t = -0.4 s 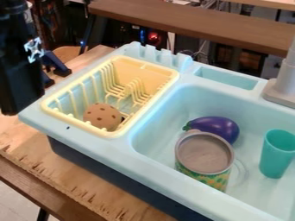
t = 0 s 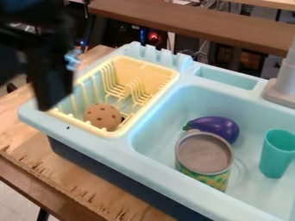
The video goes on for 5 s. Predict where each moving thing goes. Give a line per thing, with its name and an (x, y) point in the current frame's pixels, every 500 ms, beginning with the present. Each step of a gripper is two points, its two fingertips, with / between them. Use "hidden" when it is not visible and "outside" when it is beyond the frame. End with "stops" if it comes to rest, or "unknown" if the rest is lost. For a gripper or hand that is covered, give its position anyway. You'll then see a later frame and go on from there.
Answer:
green and yellow patterned can: (204, 162) (204, 162) (204, 162) (204, 162) (204, 162) (204, 162) (207, 164) (217, 166) (226, 169) (240, 177) (252, 185)
black robot gripper: (0, 82)/(43, 110) (36, 82)/(75, 112) (71, 82)/(107, 114) (93, 86)/(127, 118) (107, 92)/(138, 123) (120, 97)/(149, 129) (132, 104)/(159, 135) (141, 112)/(168, 141) (150, 120)/(176, 147) (160, 131)/(189, 158) (167, 138)/(201, 166)

